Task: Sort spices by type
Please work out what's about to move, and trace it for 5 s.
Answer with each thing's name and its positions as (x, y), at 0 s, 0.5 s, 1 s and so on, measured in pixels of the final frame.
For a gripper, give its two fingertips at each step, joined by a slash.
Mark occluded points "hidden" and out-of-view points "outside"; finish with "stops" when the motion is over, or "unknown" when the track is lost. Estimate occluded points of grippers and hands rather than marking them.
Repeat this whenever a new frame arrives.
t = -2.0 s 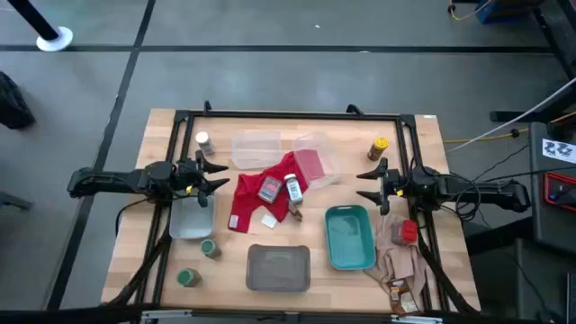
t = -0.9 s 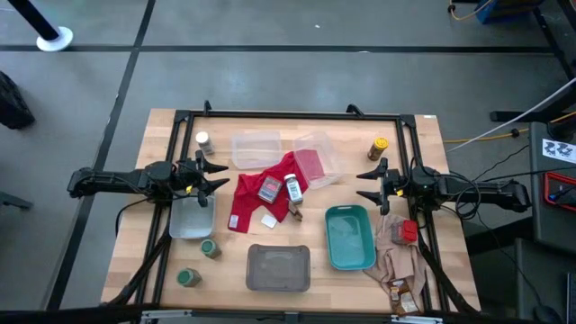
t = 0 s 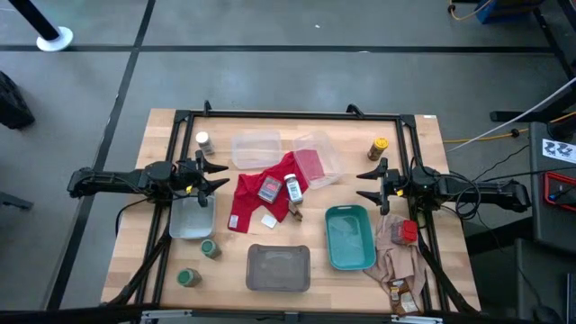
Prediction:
robot's left gripper: (229, 169)/(230, 179) (228, 168)/(229, 178) (228, 168)/(229, 177) (228, 169)/(229, 176) (228, 168)/(229, 176) (229, 160)/(229, 169) (249, 166)/(251, 175) (270, 177)/(271, 187) (282, 188)/(282, 198) (291, 200)/(289, 209) (296, 203)/(293, 213)

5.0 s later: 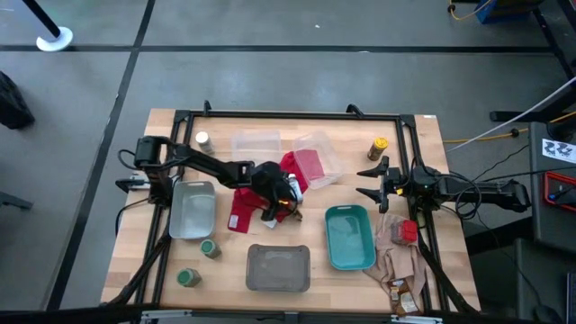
small brown spice packet: (295, 212) (296, 212) (296, 212) (295, 207) (287, 183) (278, 159) (272, 146) (272, 150) (271, 154) stops
robot's left gripper: (296, 203)/(293, 213) (298, 206)/(296, 213) (297, 209)/(297, 210) (297, 210)/(297, 211) (296, 184)/(296, 184) (278, 146)/(278, 146) (269, 147)/(270, 148) (272, 153)/(272, 155) (270, 152)/(273, 158) stops

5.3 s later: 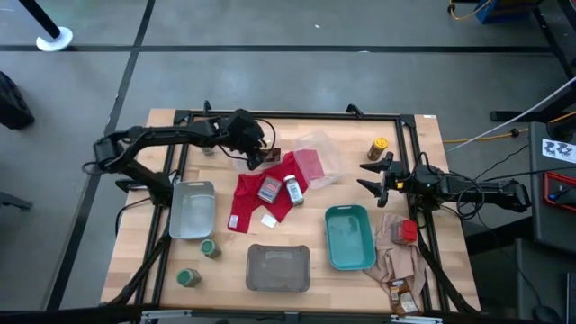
robot's left gripper: (262, 147)/(265, 154) (240, 136)/(244, 143) (219, 131)/(225, 137) (211, 124)/(217, 129) (207, 121)/(214, 125) (203, 124)/(211, 129) (196, 133)/(208, 139) (195, 136)/(207, 141) (194, 143)/(206, 147) (200, 140)/(212, 144) (202, 140)/(211, 143)

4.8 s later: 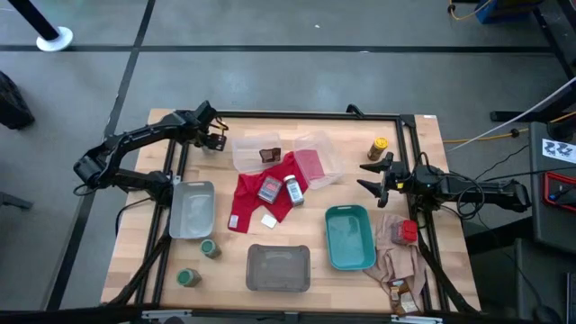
white-capped spice jar: (205, 143) (204, 141) (212, 123) (257, 121) (288, 125) (298, 140) (305, 152) stops
robot's left gripper: (201, 140)/(213, 143) (203, 141)/(212, 143) (217, 121)/(226, 124) (259, 106)/(265, 110) (293, 126)/(298, 132) (308, 148)/(312, 156) (306, 150)/(309, 159) (302, 149)/(306, 159) (303, 147)/(307, 157) (302, 144)/(307, 155) (303, 138)/(307, 151)

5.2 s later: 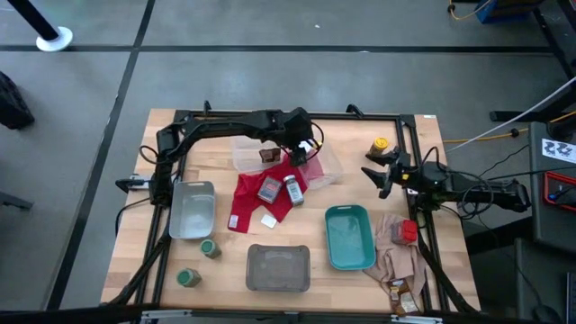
robot's left gripper: (301, 137)/(305, 150) (290, 125)/(295, 138) (282, 121)/(287, 134) (261, 128)/(266, 141) (248, 134)/(253, 146) stops
robot's right gripper: (362, 168)/(366, 156) (371, 148)/(380, 140) (375, 142)/(384, 135) (375, 142)/(386, 137) (374, 137)/(387, 134) (374, 138)/(387, 137) (373, 142)/(386, 141) (371, 145)/(384, 143) (372, 151)/(385, 149) (371, 155)/(384, 152) (368, 152)/(380, 150)

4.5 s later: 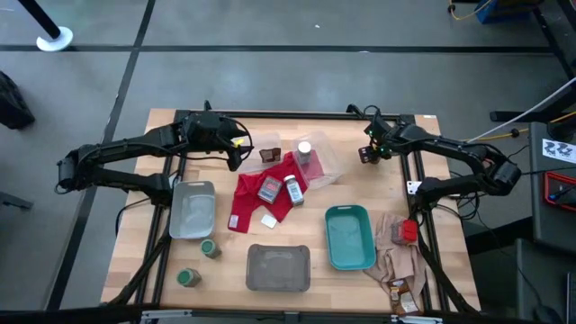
yellow-capped spice jar: (378, 152) (369, 146) (359, 141) (350, 135) (330, 139) (316, 193) (306, 232) (303, 247) (302, 251) stops
robot's left gripper: (248, 134)/(254, 146) (248, 134)/(254, 146) (248, 134)/(254, 146) (248, 134)/(254, 146) (248, 134)/(254, 146) (251, 141)/(255, 153) (254, 148)/(257, 162) stops
robot's right gripper: (371, 155)/(384, 152) (368, 152)/(380, 150) (351, 147)/(361, 145) (345, 137)/(353, 135) (326, 145)/(332, 139) (312, 200)/(313, 188) (303, 245)/(302, 231) (306, 254)/(303, 240) (303, 261)/(298, 247) (304, 261)/(298, 247) (308, 258)/(302, 245)

